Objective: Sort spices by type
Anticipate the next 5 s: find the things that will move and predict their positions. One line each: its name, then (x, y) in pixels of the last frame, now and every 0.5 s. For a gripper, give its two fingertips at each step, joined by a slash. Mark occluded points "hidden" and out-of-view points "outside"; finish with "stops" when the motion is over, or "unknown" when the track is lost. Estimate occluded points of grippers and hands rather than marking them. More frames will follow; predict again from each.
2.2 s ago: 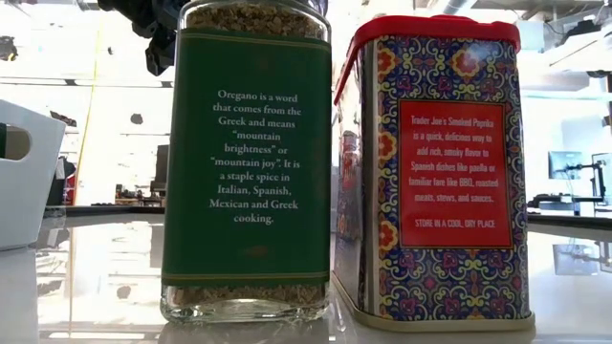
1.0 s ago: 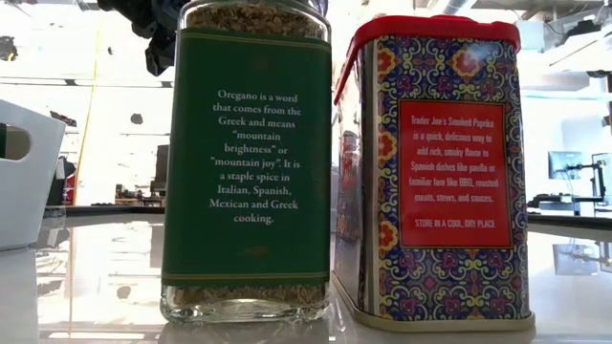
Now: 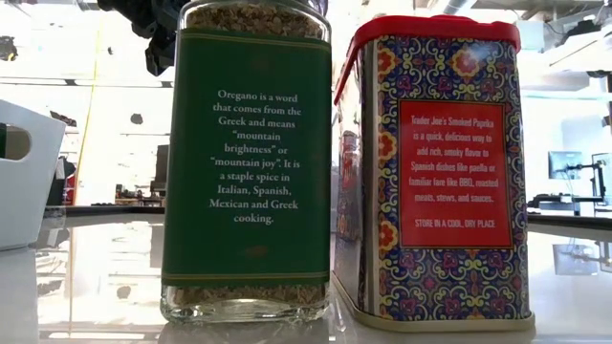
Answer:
robot's left gripper: (228, 69)/(233, 49) (224, 72)/(228, 52) (192, 102)/(188, 86) (194, 92)/(189, 72) (236, 26)/outside outside outside outside outside outside (309, 12)/outside
robot's right gripper: outside outside/(427, 10) outside/(375, 39) (441, 35)/(484, 75) (527, 57)/(549, 88) (573, 78)/(574, 103) (582, 78)/(572, 101) stops

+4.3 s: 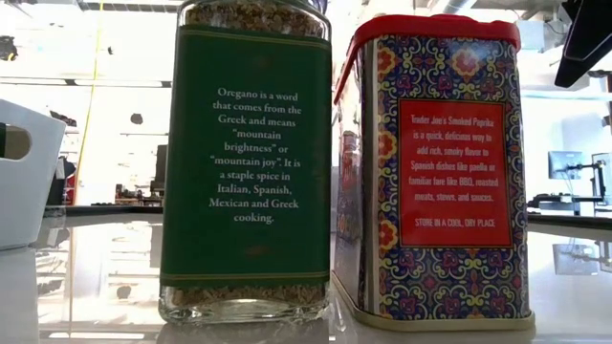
glass oregano jar with green label: (249, 151) (249, 151) (249, 151) (248, 151) (248, 150) (247, 150) (169, 113) (164, 138) (146, 126) (122, 101) (153, 80)
robot's left gripper: outside (300, 23)/outside outside outside (271, 80)/outside (277, 99)/(256, 14) (206, 92)/(132, 61) (190, 101)/(97, 72) (168, 115)/(86, 97) (160, 83)/(77, 81) (159, 58)/(70, 55)
robot's right gripper: (584, 76)/(570, 100) (584, 76)/(570, 100) (585, 75)/(570, 100) (585, 72)/(568, 99) (583, 66)/(566, 97) (582, 64)/(566, 96) (579, 62)/(564, 96) (535, 68)/(552, 102) (505, 67)/(546, 105) (473, 75)/(519, 110) (478, 77)/(518, 110)

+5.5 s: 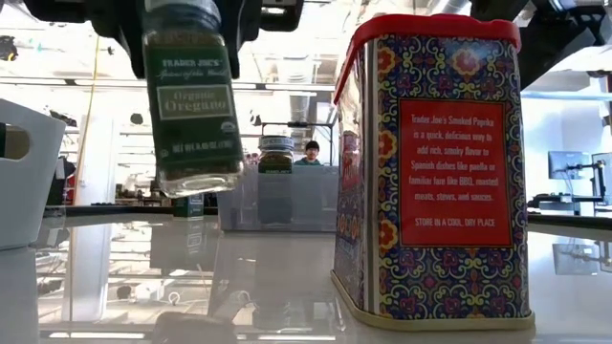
glass oregano jar with green label: (191, 95) (188, 112) (156, 121) (185, 147) (203, 162) stops
robot's left gripper: (216, 60)/(140, 61) (210, 88)/(140, 87) (188, 100)/(107, 94) (229, 115)/(141, 115) (250, 97)/(175, 92) (213, 77)/(158, 46) (230, 72)/(203, 33) (245, 74)/(221, 20) (283, 50)/outside (281, 33)/outside (256, 98)/(208, 40)
robot's right gripper: (469, 82)/(510, 113) (459, 87)/(499, 115) (459, 87)/(498, 115) (459, 87)/(498, 115) (460, 87)/(497, 115) (461, 85)/(494, 113) (468, 79)/(496, 110) stops

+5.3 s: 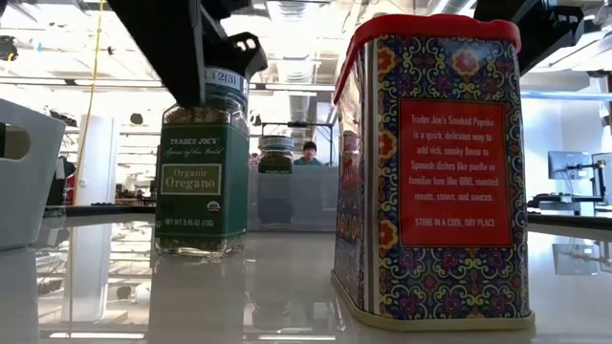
glass oregano jar with green label: (203, 162) (203, 161) (205, 158) (297, 68) (324, 75) (324, 124) (323, 147) (323, 170) (322, 180) stops
robot's left gripper: (232, 139)/(183, 101) (232, 148)/(195, 123) (233, 143)/(210, 121) (318, 31)/outside (329, 76)/(330, 62) (332, 128)/(332, 118) (331, 154)/(331, 146) (334, 162)/(334, 156) (329, 167)/(329, 160) stops
robot's right gripper: (476, 76)/(498, 107) (473, 77)/(494, 108) (473, 77)/(494, 108) (520, 65)/(522, 100) (504, 76)/(517, 107) (465, 92)/(491, 117) (453, 88)/(482, 116) stops

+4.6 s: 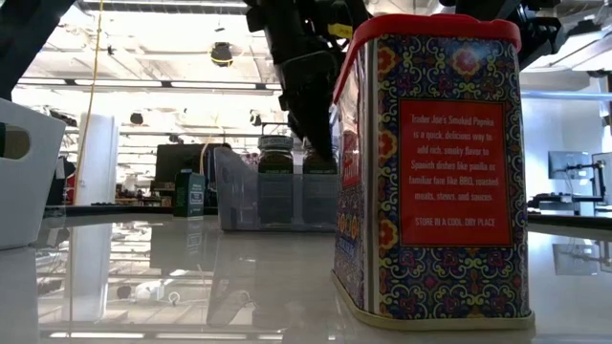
small dark green spice container: (189, 192) (189, 192) (189, 192) (189, 192) (189, 192) (189, 192) (189, 192) (189, 192) (189, 192) (189, 192) (183, 169)
robot's left gripper: (328, 167)/(331, 160) (327, 167)/(333, 161) (327, 168)/(334, 160) (327, 168)/(334, 160) (329, 145)/(337, 134) (318, 110)/(330, 93) (328, 85)/(340, 58) (282, 84)/(278, 70) (220, 134)/(231, 132) (183, 171)/(201, 170) (182, 188)/(201, 188)
robot's right gripper: (453, 87)/(482, 115) (453, 87)/(482, 115) (453, 87)/(481, 115) (453, 86)/(481, 115) (459, 87)/(485, 116) (462, 86)/(487, 116) (466, 86)/(490, 115) (441, 92)/(473, 121) (414, 103)/(453, 128) (402, 107)/(443, 130) (401, 108)/(442, 131)

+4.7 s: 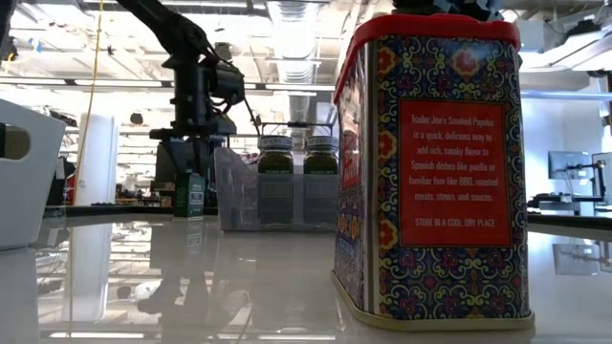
small dark green spice container: (189, 192) (179, 154) (168, 116) (158, 77) hidden hidden hidden hidden hidden hidden hidden
robot's left gripper: (185, 180)/(203, 179) (182, 193)/(199, 192) (192, 180)/(201, 178) (162, 85)/(166, 77) outside outside outside outside outside outside outside
robot's right gripper: (402, 107)/(444, 131) (400, 109)/(442, 131) (400, 108)/(441, 131) (412, 101)/(448, 126) (427, 87)/(458, 118) stops

